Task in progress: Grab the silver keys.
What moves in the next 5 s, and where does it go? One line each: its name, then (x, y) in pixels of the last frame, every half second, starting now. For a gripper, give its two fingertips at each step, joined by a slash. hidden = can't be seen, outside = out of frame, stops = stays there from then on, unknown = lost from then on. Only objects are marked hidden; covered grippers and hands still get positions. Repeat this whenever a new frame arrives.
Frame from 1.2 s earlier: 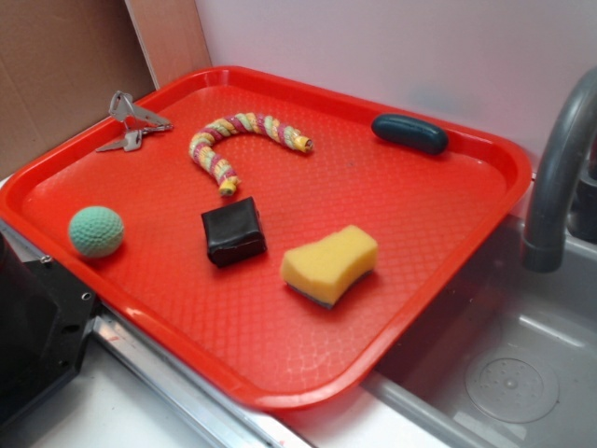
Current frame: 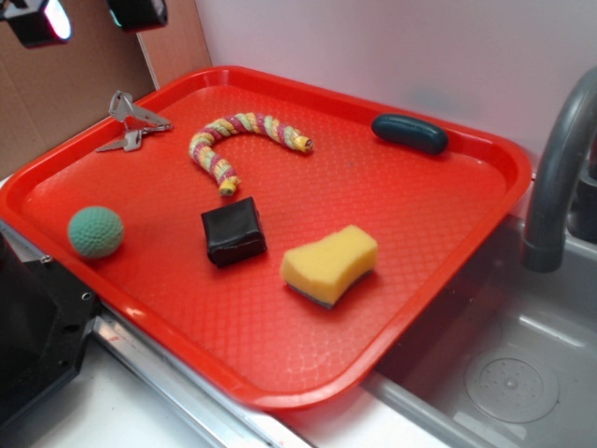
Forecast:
silver keys: (132, 121) (132, 121) (132, 121) (132, 121) (132, 121) (133, 122) (134, 124) (136, 127) (134, 133) (125, 142) (119, 147)
robot's right gripper: (67, 46)/(144, 33) (78, 51)/(155, 36) (80, 62)/(154, 47) (81, 101)/(147, 87) (97, 115)/(158, 99) (113, 119)/(170, 100) (124, 120)/(179, 102) (131, 127)/(173, 115) (144, 124)/(165, 119) (146, 128)/(164, 123) (120, 127)/(140, 123)

